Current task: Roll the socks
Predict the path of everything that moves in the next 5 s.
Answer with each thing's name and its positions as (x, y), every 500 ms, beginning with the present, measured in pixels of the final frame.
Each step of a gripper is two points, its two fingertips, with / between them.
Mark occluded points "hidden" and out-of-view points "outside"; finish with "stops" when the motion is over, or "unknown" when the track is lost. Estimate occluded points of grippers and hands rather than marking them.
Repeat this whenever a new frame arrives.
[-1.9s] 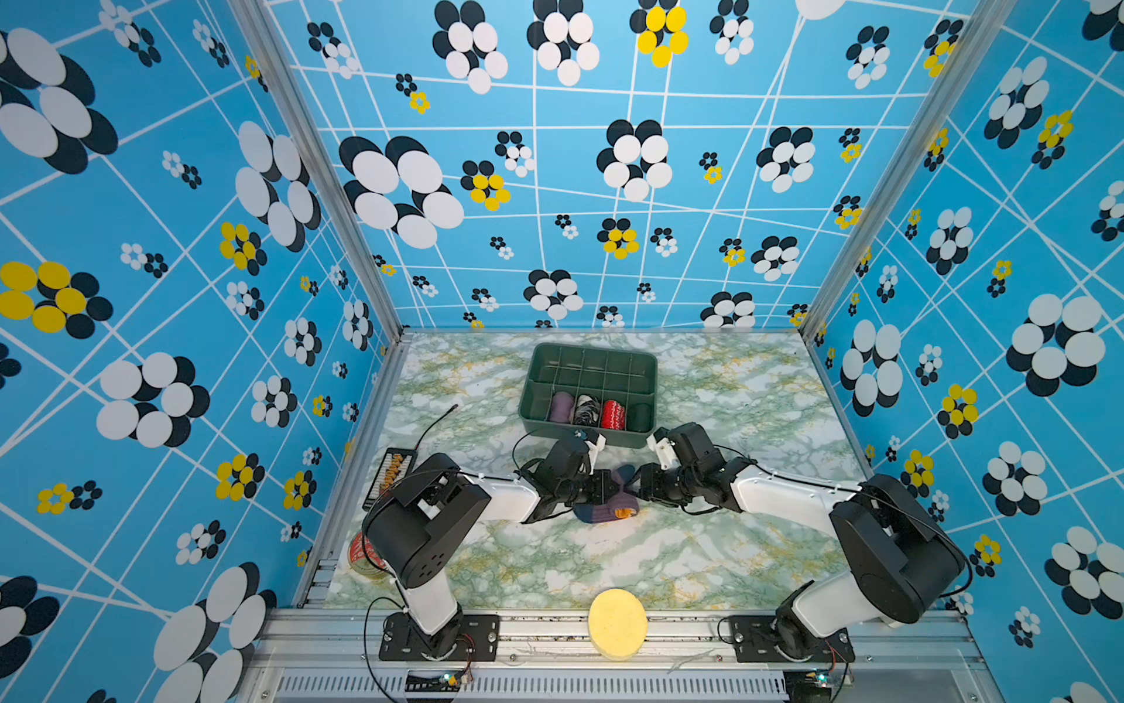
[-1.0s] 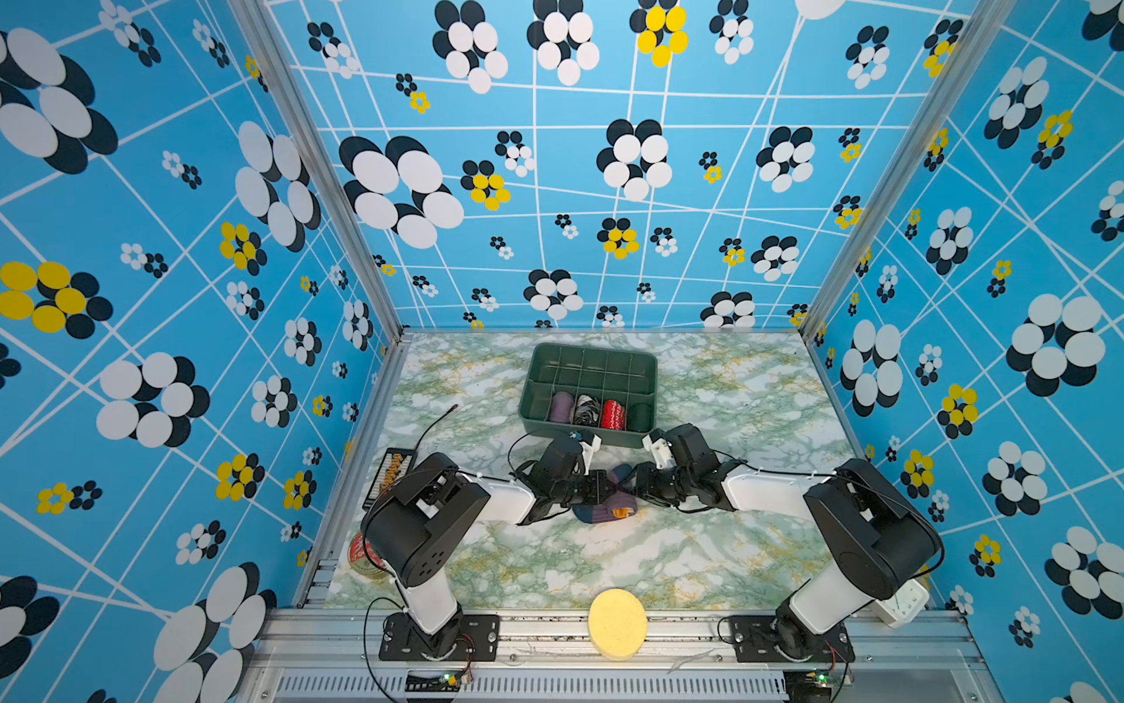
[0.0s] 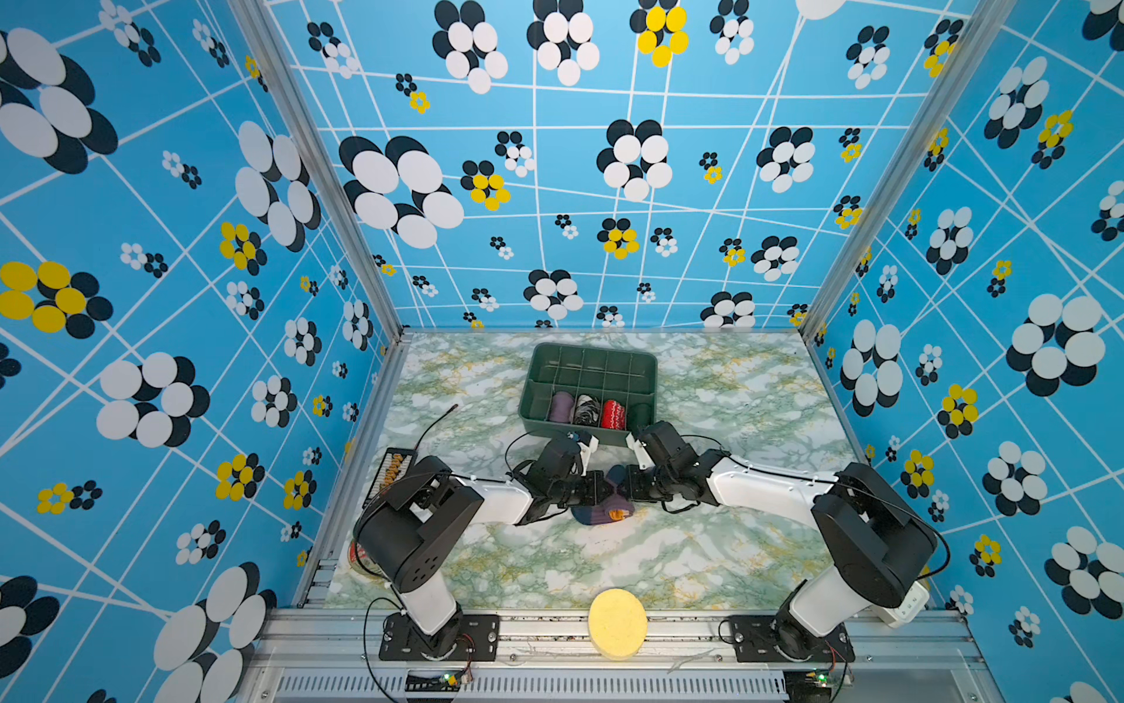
robot's left gripper: (612, 491)/(612, 491) (595, 494)/(596, 494) (590, 515)/(590, 515) (602, 507)/(603, 506) (605, 505)/(606, 505) (607, 504)/(607, 504) (599, 496)/(599, 496) (594, 502)/(595, 502) (587, 526)/(588, 526) (600, 515)/(600, 515) (609, 500)/(609, 500)

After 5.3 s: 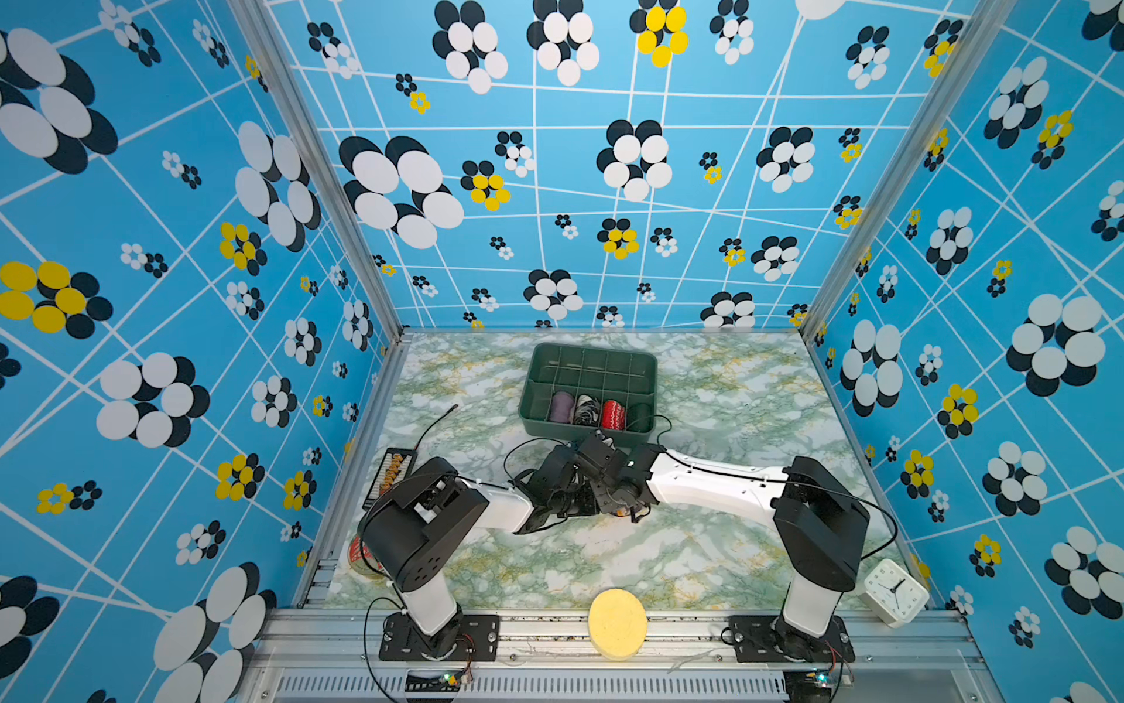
robot's right gripper: (612, 490)/(618, 487) (622, 487)/(628, 485) (636, 487)/(642, 484) (640, 487)/(646, 484) (637, 490)/(643, 487) (631, 489)/(638, 486) (629, 490)/(640, 484) (619, 481)/(639, 473) (610, 496)/(631, 486) (611, 489)/(631, 478) (623, 484)/(626, 482)

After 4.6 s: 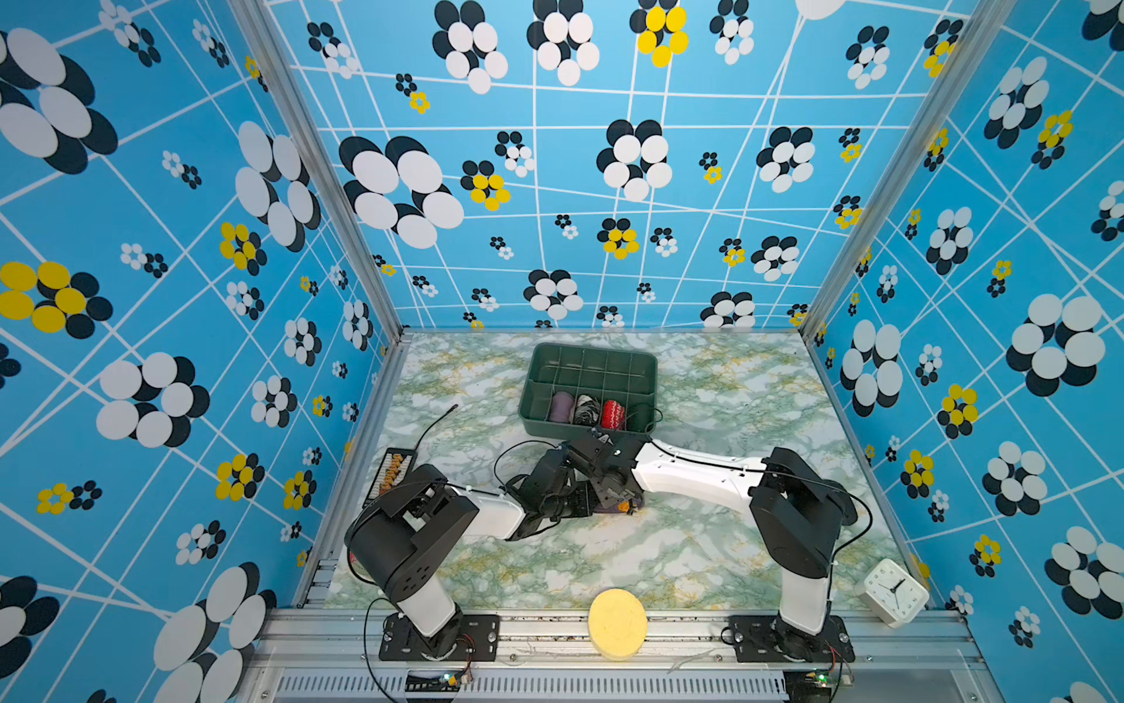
robot's left gripper: (600, 499)/(600, 499) (601, 499)/(601, 499) (599, 498)/(599, 498) (598, 497)/(598, 497) (595, 495)/(595, 495) (596, 494)/(596, 494) (596, 493)/(596, 493) (591, 496)/(591, 496) (584, 496)/(584, 496) (583, 489)/(583, 489) (626, 476)/(626, 476)
robot's right gripper: (612, 489)/(631, 479) (627, 483)/(628, 482) (651, 478)/(652, 477) (649, 480)/(651, 479) (640, 485)/(648, 479) (631, 492)/(642, 484) (617, 499)/(629, 491) (610, 502)/(625, 492) (597, 499)/(615, 488) (642, 481)/(660, 479) (644, 509)/(657, 510)

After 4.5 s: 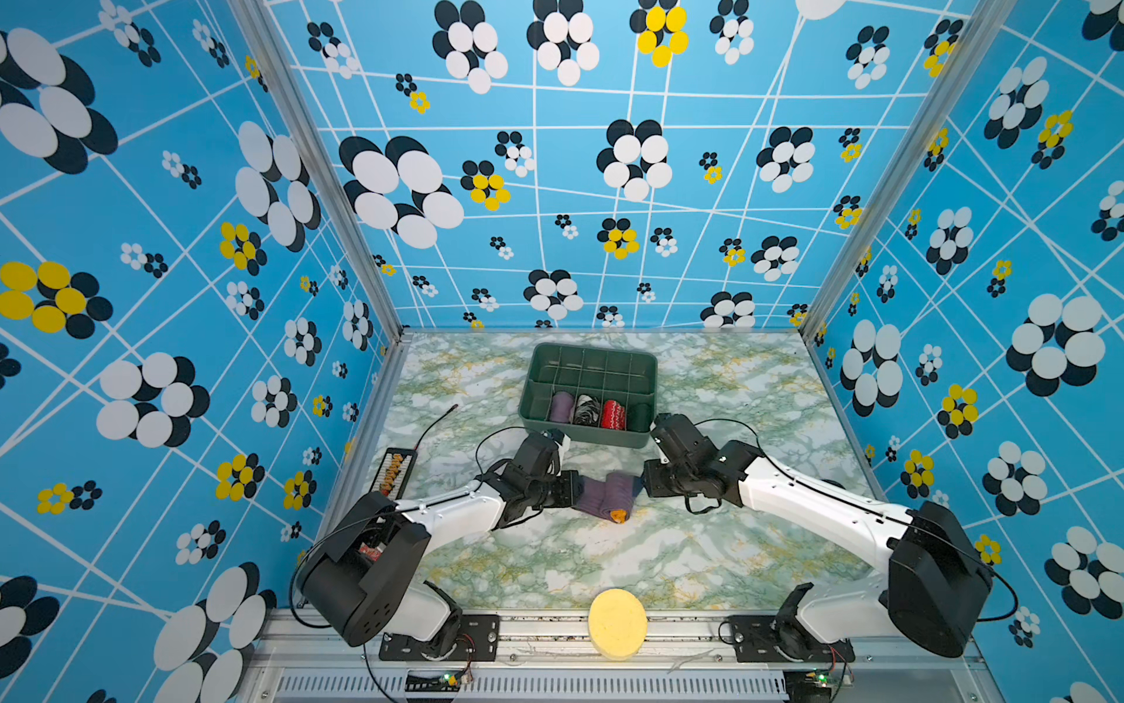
robot's left gripper: (583, 489)/(583, 489) (626, 476)/(626, 476) (630, 495)/(630, 495) (628, 502)/(628, 502) (615, 504)/(615, 504) (606, 496)/(606, 496) (583, 478)/(583, 478) (569, 472)/(569, 472) (578, 486)/(578, 486) (596, 491)/(596, 491) (603, 498)/(603, 498)
robot's right gripper: (642, 481)/(660, 479) (644, 509)/(657, 510) (639, 507)/(653, 509) (636, 506)/(649, 508) (632, 504)/(644, 508) (626, 502)/(638, 506) (627, 501)/(638, 505) (608, 491)/(618, 493) (600, 489)/(606, 490) (604, 494)/(611, 494) (610, 494)/(617, 494)

